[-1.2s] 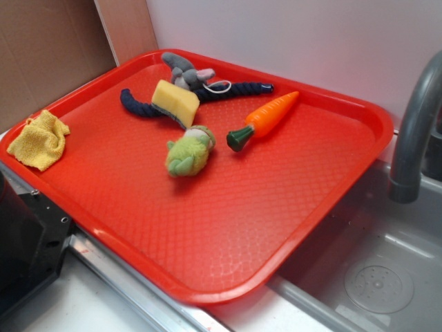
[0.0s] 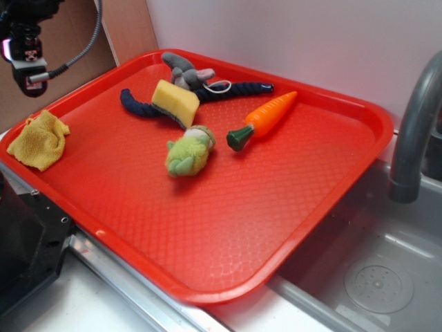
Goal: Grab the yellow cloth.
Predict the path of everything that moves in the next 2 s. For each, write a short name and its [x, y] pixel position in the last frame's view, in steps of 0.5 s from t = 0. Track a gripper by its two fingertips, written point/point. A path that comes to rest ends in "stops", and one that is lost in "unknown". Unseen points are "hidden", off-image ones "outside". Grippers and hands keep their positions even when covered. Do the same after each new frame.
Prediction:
yellow cloth: [39, 141] [39, 141] [41, 142] [41, 132] [38, 113]
robot's right gripper: [15, 61]/[34, 88] [17, 61]/[35, 89] [27, 124]/[37, 146] [45, 141]/[56, 158] [37, 117]/[44, 125]

